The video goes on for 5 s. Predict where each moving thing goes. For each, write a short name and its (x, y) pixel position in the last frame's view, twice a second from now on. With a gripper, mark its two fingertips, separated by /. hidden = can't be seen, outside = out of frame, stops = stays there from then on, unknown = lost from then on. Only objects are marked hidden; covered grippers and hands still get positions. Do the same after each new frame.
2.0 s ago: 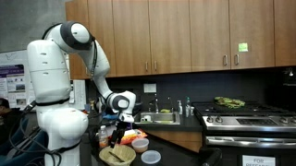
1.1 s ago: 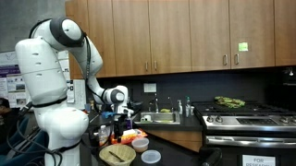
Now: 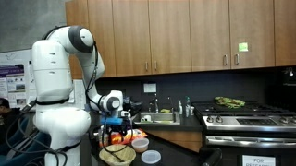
black plastic spoon: hidden hidden hidden hidden (114, 150) (114, 150) (114, 148) (115, 145) (117, 142) stops
woven basket bowl: (117, 155) (117, 155) (117, 155) (117, 155) (122, 156) (125, 156) stops
black plastic knife: (117, 157) (117, 157) (117, 157) (117, 157) (122, 158) (125, 158) stops
gripper: (123, 141)/(112, 139) (120, 145)/(108, 143) (119, 150)/(106, 148) (119, 151)/(109, 151) (116, 150)/(114, 150) (116, 149)/(114, 149) (115, 147)/(113, 147) (117, 143)/(116, 143) (119, 139)/(117, 138) stops

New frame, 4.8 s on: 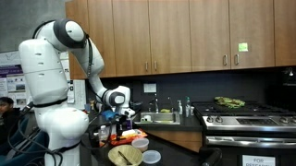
black plastic spoon: (118, 140) (119, 140) (120, 140) (121, 140) (121, 143) (122, 146) (123, 150) (121, 158) stops
gripper: (118, 141)/(118, 140) (117, 139)/(118, 138) (119, 140)/(120, 139) (122, 142)/(123, 141) (122, 143)/(123, 143) (121, 147)/(122, 146) (123, 150)/(125, 150) (124, 153)/(128, 152) (123, 148)/(132, 144) (124, 141)/(129, 136) (125, 135)/(125, 130)

